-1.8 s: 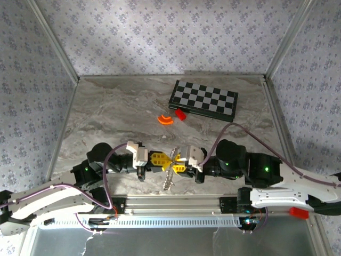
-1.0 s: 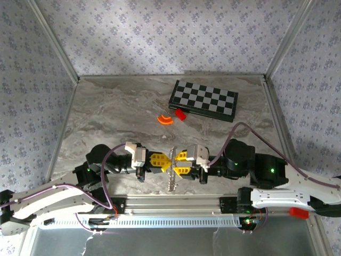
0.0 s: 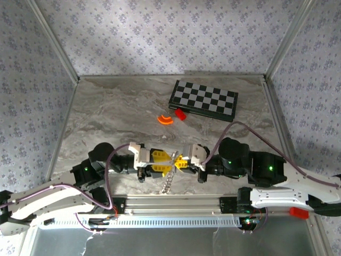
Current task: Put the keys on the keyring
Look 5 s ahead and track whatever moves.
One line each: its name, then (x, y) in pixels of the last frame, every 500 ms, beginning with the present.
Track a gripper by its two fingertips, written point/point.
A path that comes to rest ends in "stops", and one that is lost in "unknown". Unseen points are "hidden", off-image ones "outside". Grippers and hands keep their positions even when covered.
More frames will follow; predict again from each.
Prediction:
robot's right gripper: (175, 163)/(175, 162) (177, 161)/(177, 161) (177, 163)/(177, 163) (176, 163)/(176, 163) (174, 165)/(174, 164) (176, 165)/(176, 164) (175, 163)/(175, 163) (172, 166)/(172, 163) (170, 168)/(171, 164) (175, 171)/(176, 162) (173, 171)/(173, 167)

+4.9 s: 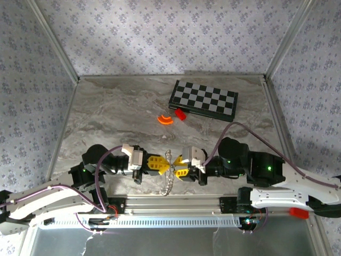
robot's right gripper: (174, 172)/(174, 165) (170, 169)/(170, 169) (173, 174)/(173, 166) (169, 177)/(170, 166) (168, 174)/(168, 169) (168, 171)/(168, 171) (169, 174)/(170, 167) (172, 175)/(173, 165) (168, 179)/(168, 170) (169, 172)/(169, 172) (170, 172)/(170, 172)

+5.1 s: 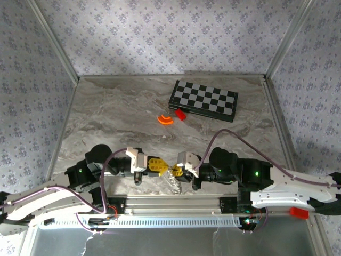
metal disc keyring with small rings: (169, 178) (166, 173) (166, 172) (172, 168) (178, 164) (169, 163) (178, 146) (179, 139) (178, 139) (173, 139) (170, 137)
robot's left gripper: (168, 165)/(168, 165) (165, 164)/(165, 164) (164, 164)/(164, 164) (164, 162)/(165, 162) (165, 157)/(167, 168) (155, 147)/(164, 171) (143, 142)/(156, 162) (142, 142)/(155, 161) (141, 141)/(155, 160) (140, 141)/(154, 160) (137, 141)/(152, 159)
robot's right gripper: (171, 172)/(171, 172) (172, 171)/(172, 170) (175, 167)/(175, 166) (177, 164)/(177, 164) (182, 160)/(182, 160) (181, 155)/(181, 155) (184, 145)/(184, 144) (184, 139)/(184, 139) (180, 136)/(180, 136) (175, 134)/(175, 134) (172, 135)/(172, 135)

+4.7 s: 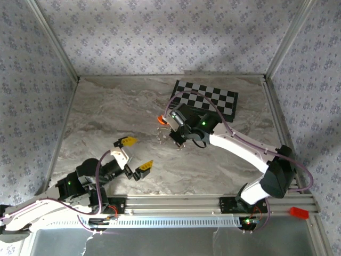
metal disc keyring with small rings: (171, 138) (169, 136) (174, 144) (176, 148) (177, 152) (178, 155) (179, 159) stops
key with black tag: hidden hidden hidden hidden (191, 171) (191, 173) (193, 177) stops
robot's left gripper: (138, 141)/(152, 159) (138, 141)/(153, 159) (136, 141)/(152, 159) (136, 141)/(151, 159) (136, 141)/(151, 158) (138, 144)/(153, 160) (139, 145)/(153, 161) (139, 145)/(154, 162) (139, 146)/(154, 163) (134, 144)/(150, 160) (116, 142)/(136, 152)
robot's right gripper: (174, 134)/(174, 134) (172, 137)/(172, 137) (178, 144)/(178, 144) (187, 154)/(187, 153) (190, 163)/(190, 163) (190, 169)/(190, 169) (192, 175)/(193, 175) (193, 177)/(193, 177) (193, 176)/(193, 176) (192, 170)/(198, 167) (199, 160)/(213, 153)

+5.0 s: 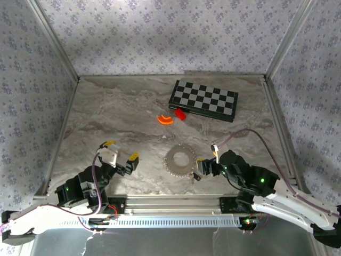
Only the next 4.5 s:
robot's left gripper: (116, 142)/(136, 152) (101, 141)/(124, 145) (97, 140)/(119, 143) (89, 143)/(111, 142) (89, 141)/(109, 139) (87, 139)/(107, 136) (86, 135)/(106, 131) (88, 130)/(107, 126) (91, 129)/(110, 125) (90, 123)/(109, 119)
robot's right gripper: (199, 160)/(213, 153) (214, 142)/(235, 138) (226, 138)/(247, 139) (225, 143)/(246, 142) (228, 139)/(248, 139) (225, 135)/(245, 134) (224, 129)/(244, 128) (231, 123)/(250, 125) stops

